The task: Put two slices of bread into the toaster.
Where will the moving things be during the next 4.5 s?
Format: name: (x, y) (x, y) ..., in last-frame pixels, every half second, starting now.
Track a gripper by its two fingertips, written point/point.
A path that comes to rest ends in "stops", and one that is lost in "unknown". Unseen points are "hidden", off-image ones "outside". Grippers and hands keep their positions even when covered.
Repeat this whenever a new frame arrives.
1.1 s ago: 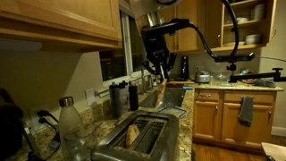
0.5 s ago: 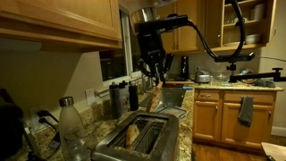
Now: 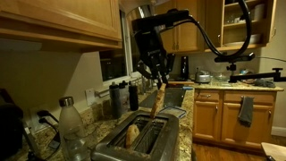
slice of bread: (158, 102) (151, 110) (151, 111) (152, 111) (153, 112) (153, 120) (153, 144) stops
gripper: (166, 88)/(162, 90) (159, 95)/(155, 97) (156, 97)/(152, 99) (154, 98)/(150, 100) (158, 97)/(154, 100) (159, 100)/(154, 103) (163, 95)/(147, 105) (164, 92)/(143, 105) stops

